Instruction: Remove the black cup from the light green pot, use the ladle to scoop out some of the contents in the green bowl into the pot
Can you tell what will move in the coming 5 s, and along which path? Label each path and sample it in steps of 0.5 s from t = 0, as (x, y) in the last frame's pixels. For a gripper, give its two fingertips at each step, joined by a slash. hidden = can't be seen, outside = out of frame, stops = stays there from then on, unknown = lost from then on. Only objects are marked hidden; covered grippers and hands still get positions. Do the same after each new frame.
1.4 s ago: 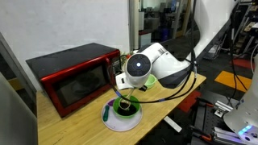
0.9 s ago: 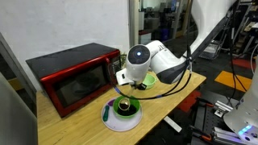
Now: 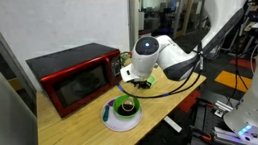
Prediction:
wooden ladle: (135, 91) (137, 87) (140, 84) (143, 82) (148, 80) (151, 75) (153, 71) (155, 67) (155, 67) (155, 67) (156, 63)
gripper: (135, 86)/(138, 87) (138, 82)/(141, 84) (141, 80)/(145, 82) (143, 79)/(146, 81) (148, 78)/(151, 80) (153, 75)/(156, 77) (154, 70)/(156, 72) (156, 67)/(158, 69) (157, 67)/(159, 69) (157, 67)/(159, 69) (159, 64)/(160, 66)

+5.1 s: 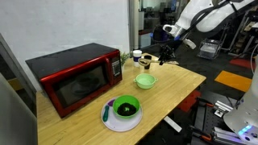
wooden ladle: (156, 62) (156, 56) (155, 55) (157, 56) (160, 58) (162, 60) (164, 61) stops
gripper: (159, 62)/(160, 64) (157, 56)/(159, 58) (157, 55)/(158, 57) (159, 56)/(159, 58) (161, 58)/(162, 60) (163, 61)/(164, 63) (164, 62)/(165, 64) (165, 62)/(166, 63) (164, 62)/(165, 64) stops

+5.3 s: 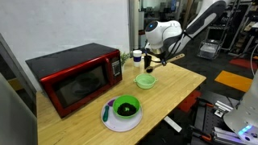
wooden ladle: (164, 63) (162, 64) (162, 63) (162, 63) (163, 62) (163, 61) (164, 61) (164, 60) (165, 59) (165, 57) (165, 56)
gripper: (163, 63)/(164, 65) (161, 63)/(162, 66) (161, 64)/(162, 67) (161, 63)/(162, 66) (163, 62)/(164, 64) (165, 61)/(166, 63) (165, 59)/(167, 61) (165, 57)/(167, 59) (166, 55)/(168, 57) (167, 54)/(169, 56) (168, 52)/(170, 55)

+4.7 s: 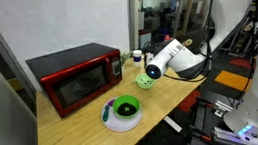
wooden ladle: (165, 57) (165, 55) (165, 53) (164, 52) (163, 52) (163, 52) (161, 54) (161, 57) (162, 56) (162, 53) (165, 46)
gripper: (168, 53)/(170, 55) (168, 52)/(170, 54) (168, 50)/(170, 53) (167, 52)/(169, 54) (167, 52)/(169, 54) (167, 51)/(169, 54) (164, 53)/(166, 55) (161, 56)/(163, 59) (161, 55)/(162, 58) (162, 52)/(163, 54) (166, 46)/(165, 48)

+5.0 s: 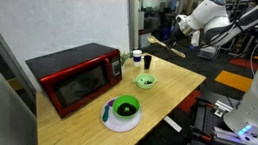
wooden ladle: (165, 46) (162, 50) (161, 53) (163, 52) (165, 55) (163, 58) (160, 61) (160, 64) (159, 68) (158, 71) (158, 73)
gripper: (166, 46)/(165, 48) (162, 51)/(161, 52) (160, 53)/(159, 54) (164, 53)/(163, 53) (166, 56)/(165, 56) (164, 59)/(163, 60) (163, 63)/(161, 63) (162, 65)/(160, 65) (161, 68)/(159, 68) (159, 72)/(158, 72) (159, 73)/(156, 74)

